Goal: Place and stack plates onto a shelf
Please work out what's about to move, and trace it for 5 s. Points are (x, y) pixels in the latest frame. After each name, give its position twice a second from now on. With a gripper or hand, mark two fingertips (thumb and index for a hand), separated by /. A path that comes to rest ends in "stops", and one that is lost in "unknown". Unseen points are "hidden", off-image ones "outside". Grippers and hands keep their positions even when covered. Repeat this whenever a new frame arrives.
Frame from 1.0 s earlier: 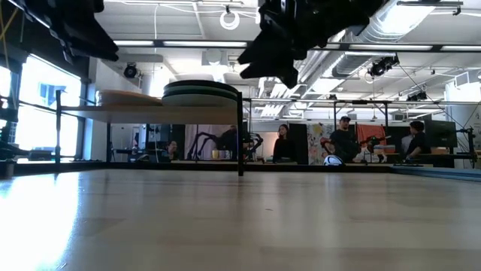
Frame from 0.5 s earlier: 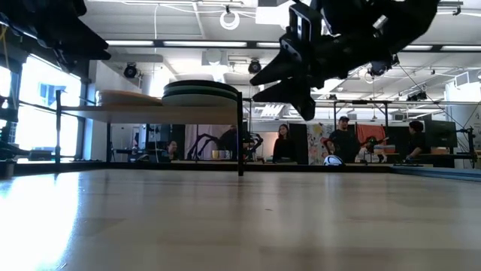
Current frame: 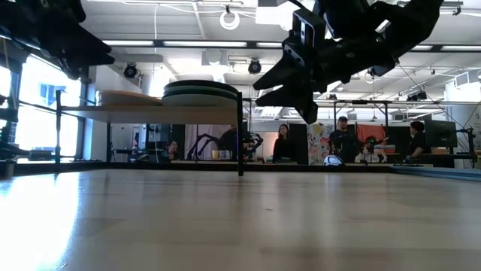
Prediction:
wooden slatted rack: hidden hidden (295, 163) (296, 159) (300, 157) (305, 164) (312, 166) (327, 166) (346, 164) (364, 164) (389, 153)
hand on the left: outside outside outside outside outside outside outside (310, 162)/(306, 165) outside outside (346, 153)/(346, 161)
robot's left gripper: (114, 60)/(111, 52) (118, 79)/(115, 73) (119, 73)/(115, 67) (116, 37)/(107, 27) (122, 46)/(116, 38) (128, 71)/(123, 63) (130, 83)/(126, 77) (130, 84)/(126, 77) (130, 91)/(126, 84) stops
robot's right gripper: (253, 87)/(255, 100) (254, 88)/(256, 101) (268, 79)/(270, 92) (304, 2)/(302, 18) outside/(329, 4) (353, 54)/(348, 68) (376, 87)/(371, 100) (385, 69)/(379, 83) (388, 56)/(380, 70) stops

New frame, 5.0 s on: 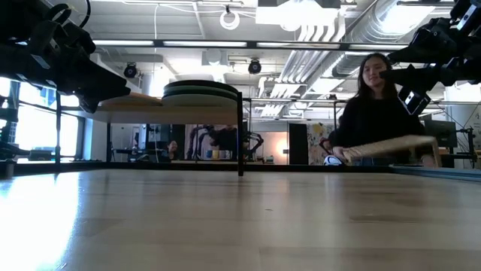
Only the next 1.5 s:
wooden slatted rack: (389, 153) (352, 120) (342, 130) (372, 154)
hand on the left: (346, 153)/(346, 161) (316, 132)/(314, 138) (309, 135)/(307, 140) outside
hand on the right: (425, 158)/(426, 165) (404, 117)/(405, 132) (383, 137)/(386, 151) (401, 158)/(409, 163)

